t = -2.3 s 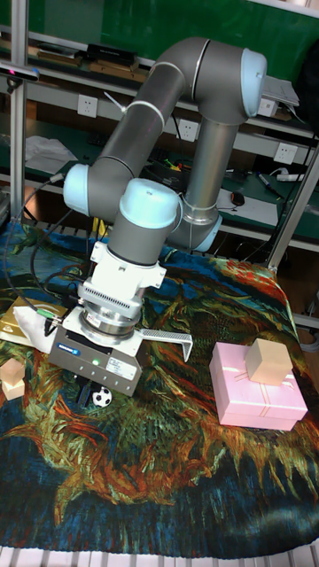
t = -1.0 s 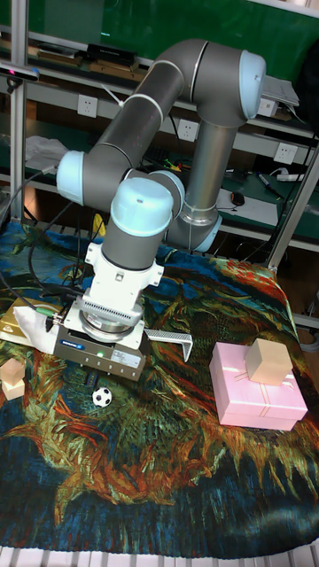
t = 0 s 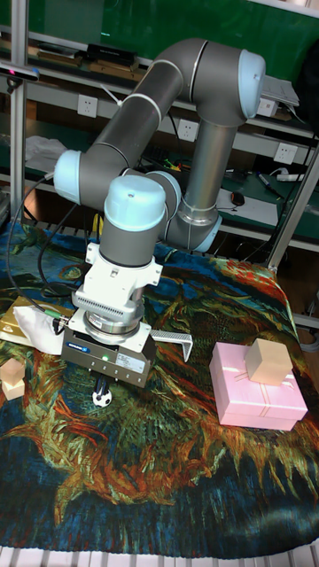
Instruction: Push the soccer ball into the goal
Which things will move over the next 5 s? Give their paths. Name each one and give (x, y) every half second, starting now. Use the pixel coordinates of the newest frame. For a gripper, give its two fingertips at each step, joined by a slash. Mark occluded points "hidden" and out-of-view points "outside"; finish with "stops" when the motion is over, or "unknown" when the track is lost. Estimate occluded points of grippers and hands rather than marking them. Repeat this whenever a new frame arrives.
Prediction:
small soccer ball: (102, 397) (102, 397) (102, 397) (102, 397) (102, 397) (102, 397) (102, 397) (102, 397) (105, 397) (109, 397) (113, 396)
robot gripper: (98, 395)/(103, 396) (98, 394)/(103, 395) (98, 394)/(103, 395) (99, 394)/(104, 395) (90, 390)/(95, 391) (81, 386)/(86, 388) (73, 383)/(78, 385) (71, 387)/(76, 388) (78, 390)/(83, 392) (87, 394)/(92, 395) (95, 396)/(100, 398)

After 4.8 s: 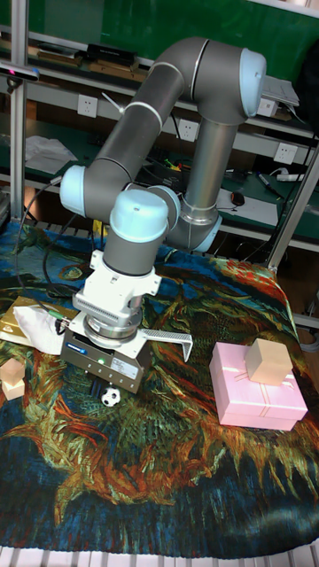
small soccer ball: (111, 397) (117, 396) (123, 396) (125, 395) (125, 394) (125, 394) (127, 395) (129, 397) (134, 405) (132, 406) (127, 407)
robot gripper: (92, 396)/(97, 397) (99, 397)/(104, 398) (106, 398)/(111, 400) (106, 399)/(111, 400) (103, 399)/(108, 400) (105, 396)/(110, 398) (108, 393)/(113, 394) (113, 390)/(118, 392) (128, 392)/(133, 394) (123, 394)/(128, 395) (110, 396)/(115, 397)

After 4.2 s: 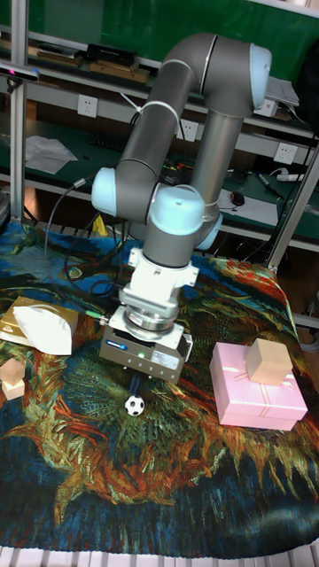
small soccer ball: (135, 406) (130, 407) (126, 407) (122, 408) (122, 408) (123, 405) (123, 402) stops
robot gripper: (131, 393)/(136, 394) (118, 395)/(123, 396) (105, 397)/(110, 398) (95, 401)/(100, 402) (96, 411)/(101, 413) (105, 414)/(110, 416) (115, 412)/(120, 413) (108, 411)/(113, 412) (102, 410)/(107, 412) (100, 409)/(105, 411) (104, 408)/(109, 410)

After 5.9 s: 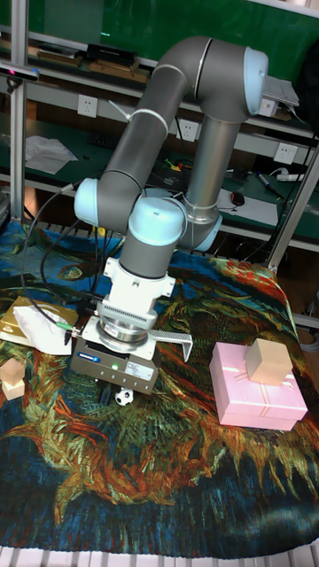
small soccer ball: (124, 397) (126, 396) (132, 399) (140, 405) (145, 409) (144, 410) (144, 412) (144, 412) hidden hidden hidden
robot gripper: (101, 404)/(106, 405) (105, 400)/(110, 401) (114, 397)/(119, 398) (126, 395)/(131, 397) (133, 393)/(138, 395) (134, 389)/(139, 391) (132, 394)/(137, 396) (125, 413)/(131, 414) (126, 422)/(132, 424) (130, 432)/(136, 433) (134, 441)/(139, 443)

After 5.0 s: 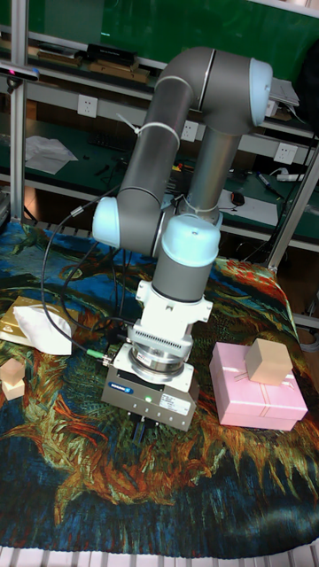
small soccer ball: hidden hidden (144, 411) (144, 408) (144, 406) (145, 403) (145, 399) (146, 396) (146, 389) (146, 382) (146, 379)
robot gripper: (134, 441)/(139, 443) (134, 436)/(139, 438) (134, 431)/(139, 432) (135, 423)/(140, 425) (136, 416)/(141, 417) (137, 410)/(142, 411) (138, 405)/(143, 407) (139, 401)/(144, 403) (138, 393)/(143, 395) (137, 386)/(142, 388) (137, 380)/(142, 382)

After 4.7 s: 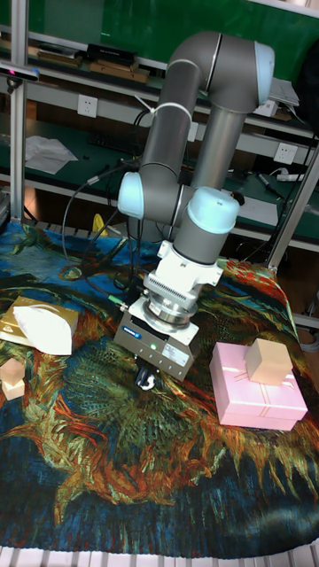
small soccer ball: (146, 381) (146, 377) (146, 374) (146, 374) (146, 373) hidden hidden hidden hidden hidden (147, 369)
robot gripper: (137, 384)/(142, 386) (136, 377)/(141, 379) (136, 371)/(141, 373) (135, 367)/(140, 369) (134, 364)/(138, 366) (127, 374)/(132, 376) (116, 395)/(122, 396) (111, 411)/(116, 413) (124, 413)/(129, 415) (134, 412)/(139, 414) (134, 396)/(139, 398)

